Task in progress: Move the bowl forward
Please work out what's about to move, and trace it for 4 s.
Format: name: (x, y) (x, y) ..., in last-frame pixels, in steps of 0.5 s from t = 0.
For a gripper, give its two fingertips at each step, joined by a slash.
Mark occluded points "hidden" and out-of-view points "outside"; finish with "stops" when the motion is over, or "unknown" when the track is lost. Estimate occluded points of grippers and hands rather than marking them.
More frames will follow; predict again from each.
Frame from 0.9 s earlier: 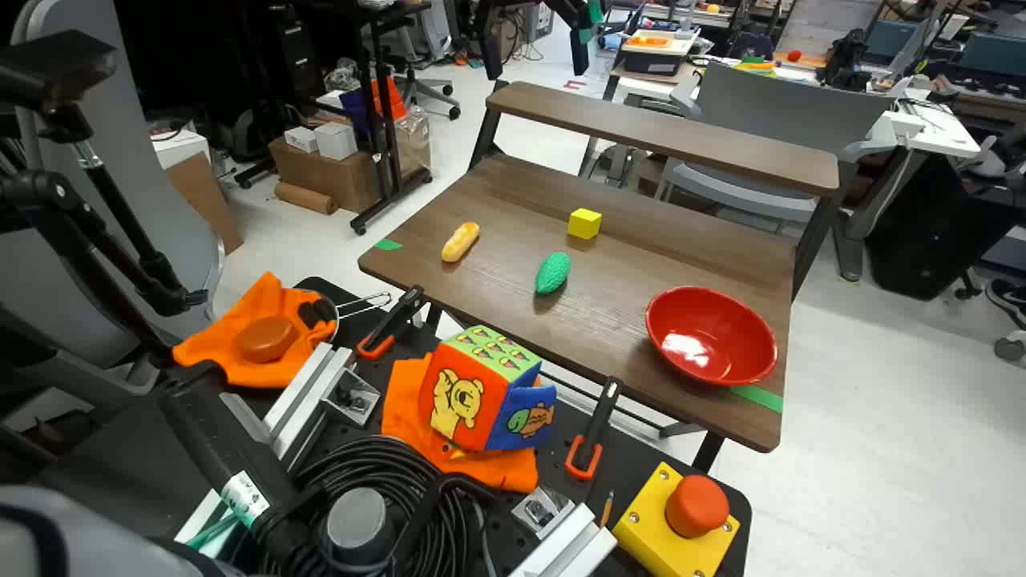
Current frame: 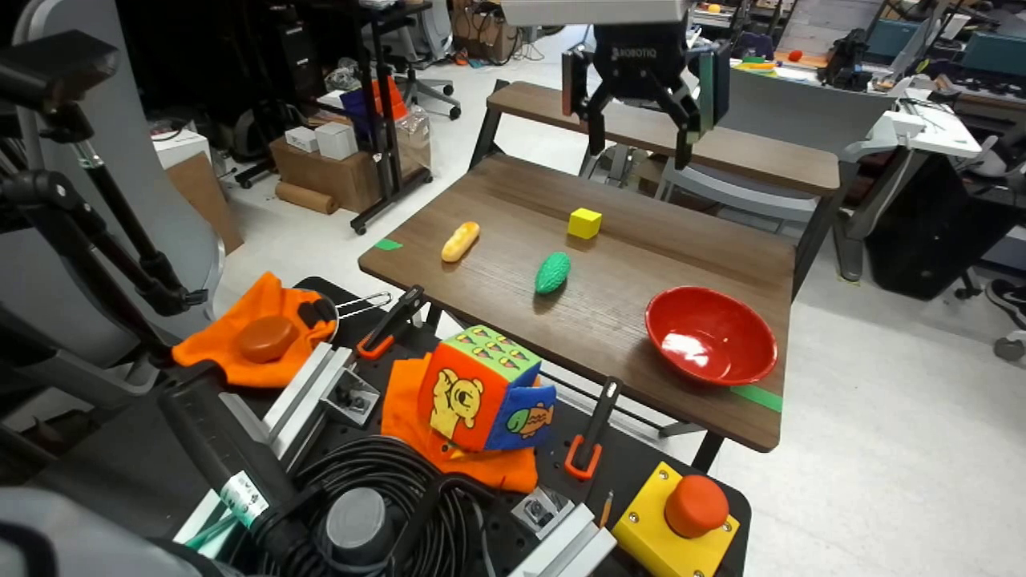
red bowl: (710, 337) (710, 337) (710, 337) (708, 335) (707, 328) (720, 288) (719, 241) (691, 227) (675, 237)
gripper: (680, 164)/(602, 153) (700, 259)/(632, 238) (675, 296)/(619, 271) (675, 317)/(624, 296) (660, 318)/(639, 310) (670, 287)/(666, 286) (672, 228)/(668, 227) (647, 219)/(643, 219) (634, 231)/(631, 231)

